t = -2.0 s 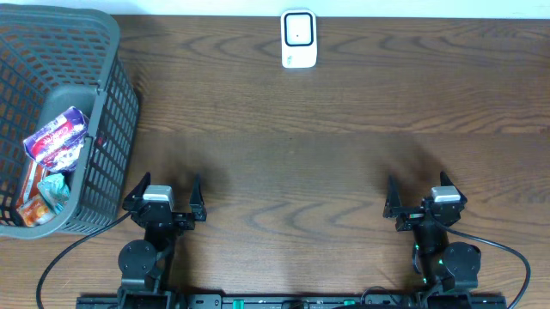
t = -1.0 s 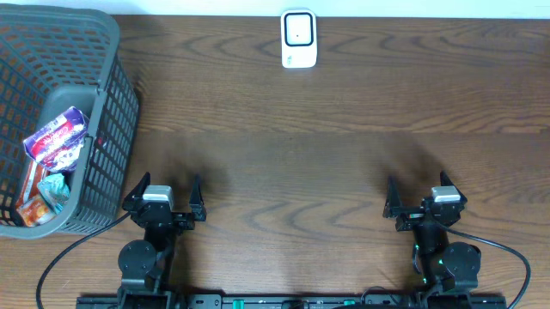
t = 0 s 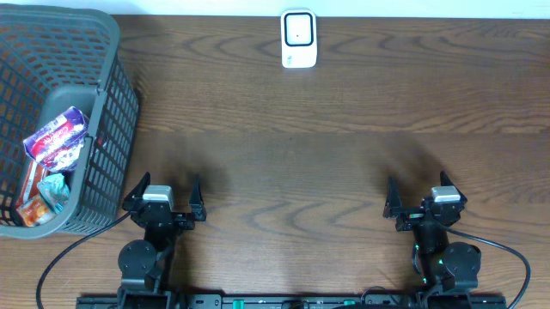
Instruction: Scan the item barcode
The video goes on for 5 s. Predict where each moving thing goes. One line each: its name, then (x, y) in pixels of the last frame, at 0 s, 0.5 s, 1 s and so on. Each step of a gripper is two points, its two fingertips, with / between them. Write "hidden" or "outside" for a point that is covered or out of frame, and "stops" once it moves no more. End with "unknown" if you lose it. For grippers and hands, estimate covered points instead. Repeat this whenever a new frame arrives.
purple and red soft pack: (57, 140) (57, 140) (57, 140) (57, 140) (57, 140) (57, 140) (58, 140) (57, 122) hidden (298, 77) (351, 113)
left gripper: (148, 173)/(198, 175) (118, 145)/(181, 152) (77, 109)/(159, 120) (62, 35)/(96, 65) (40, 67)/(52, 99) (62, 93)/(75, 129) (73, 103)/(80, 137) (47, 72)/(60, 102) (117, 43)/(125, 72) (295, 68)/(289, 102) (311, 70)/(306, 102)

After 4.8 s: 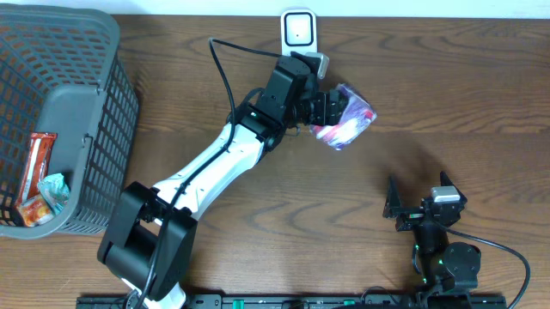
purple and red soft pack: (343, 117) (363, 108) (370, 105) stops
teal packet: (54, 191) (54, 191) (54, 191) (54, 191) (54, 191) hidden hidden (29, 80) (126, 50) (224, 77) (288, 119)
left gripper: (345, 96)/(339, 122) (260, 32)/(256, 73) (134, 43)/(136, 77) (25, 94)/(29, 113) (62, 144)/(50, 164) (64, 161)/(51, 180) (58, 150)/(43, 170) (27, 69)/(40, 101) (126, 47)/(133, 90) (225, 71)/(225, 100) (289, 105)/(286, 123)

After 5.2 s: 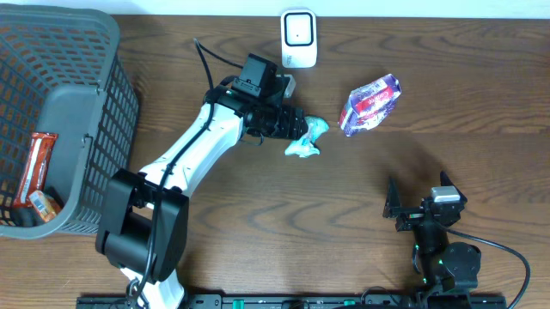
small orange pack: (45, 205) (45, 205) hidden (45, 205) hidden hidden hidden (186, 48) (249, 92) (284, 118) (290, 124)
left gripper: (307, 120)/(304, 136) (203, 46)/(198, 82) (60, 97)/(62, 126) (60, 150)/(41, 177) (65, 179)/(43, 197) (53, 196)/(36, 209) (21, 124)/(7, 146) (162, 55)/(154, 90) (257, 81)/(250, 108) (234, 75)/(232, 102) (139, 31)/(146, 68)

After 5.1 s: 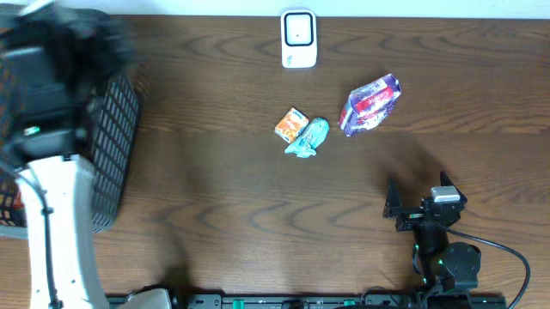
red snack bar: (35, 169) (35, 169) (36, 169) (39, 169) (42, 167) (50, 156) (77, 131) stops
left gripper: (120, 22)/(129, 62) (37, 93)/(53, 121) (56, 137)/(56, 163) (53, 152)/(53, 177) (53, 158)/(52, 179) (53, 146)/(53, 168) (22, 57)/(38, 81) (34, 22)/(57, 76) (65, 74)/(82, 93) (88, 112)/(72, 134) (84, 122)/(74, 137)

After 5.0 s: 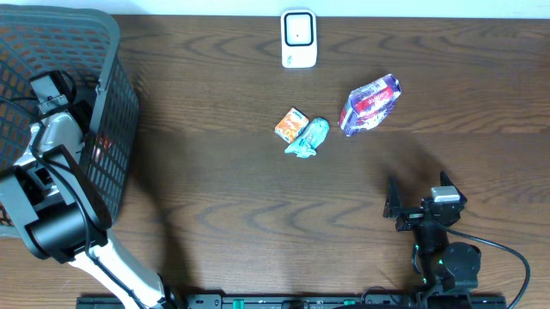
red snack bar: (78, 131) (94, 101) (153, 48) (255, 72) (280, 114) stops
left gripper: (84, 122)/(74, 137) (101, 92)/(96, 115) (150, 38)/(159, 75) (255, 61)/(256, 94) (272, 101)/(270, 126) (267, 113)/(264, 144) (264, 129)/(261, 160) stops
right gripper: (391, 176)/(443, 172) (391, 176)/(443, 172) (391, 176)/(443, 172) (391, 176)/(443, 172) (391, 176)/(443, 172) (387, 177)/(437, 171) (378, 186)/(421, 168) (373, 181)/(398, 152) (371, 148)/(371, 125) (376, 115)/(364, 95) (378, 103)/(365, 86)

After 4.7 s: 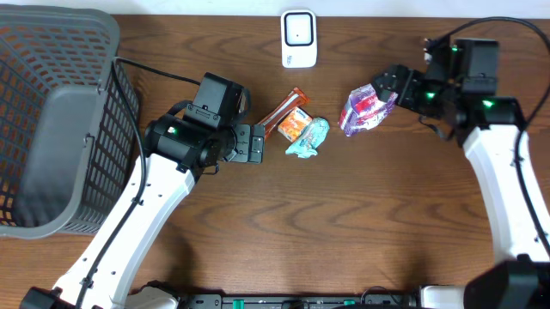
purple and red soft pack: (370, 105) (370, 105) (364, 110) (345, 118) (372, 138) (389, 152) (387, 151) (356, 144) (349, 142) (350, 142) (363, 140)
teal packet: (307, 138) (307, 138) (307, 138) (297, 148) stops
right gripper: (382, 100)/(373, 82) (376, 105)/(360, 88) (375, 113)/(368, 101) (363, 118)/(356, 111) (396, 123)/(377, 113) (420, 130)/(400, 121) (410, 149)/(393, 139) (372, 129)/(356, 120) (366, 136)/(362, 120) (370, 152)/(377, 126) (379, 158)/(382, 131)

